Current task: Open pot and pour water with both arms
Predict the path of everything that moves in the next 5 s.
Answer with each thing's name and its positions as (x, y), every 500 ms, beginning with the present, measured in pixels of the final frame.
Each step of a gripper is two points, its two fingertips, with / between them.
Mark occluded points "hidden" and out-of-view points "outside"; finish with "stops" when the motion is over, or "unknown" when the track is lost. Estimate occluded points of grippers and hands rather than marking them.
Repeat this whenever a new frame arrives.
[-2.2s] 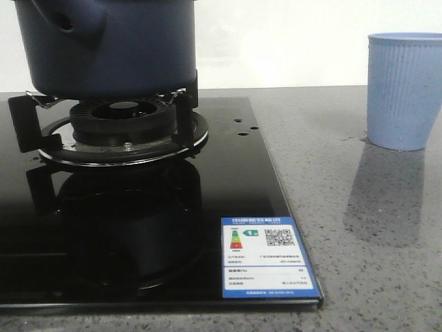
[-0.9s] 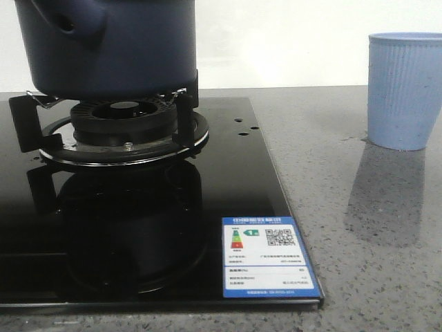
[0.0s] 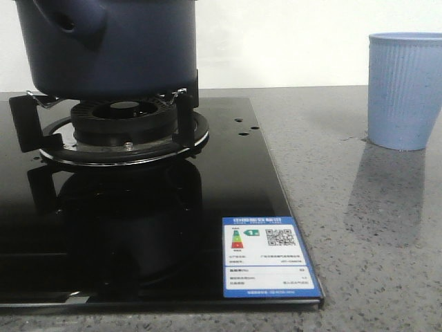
right gripper: outside outside (410, 108)/(441, 93) (379, 90)/(417, 78) (365, 92)/(402, 79) (363, 101)/(397, 86) outside outside outside outside outside

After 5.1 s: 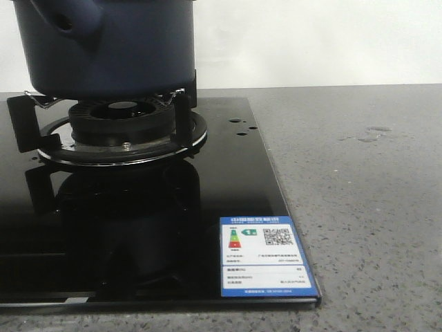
light blue ribbed cup: hidden hidden hidden hidden hidden hidden hidden hidden (410, 6) (411, 37) (408, 65)

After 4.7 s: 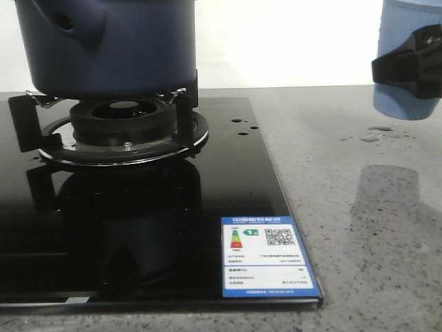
light blue ribbed cup: (412, 57) (405, 70) (398, 83) (395, 88) stops
right gripper: (374, 71)/(407, 64) (370, 78)/(407, 69) (367, 85)/(406, 74) outside outside outside outside outside outside outside outside

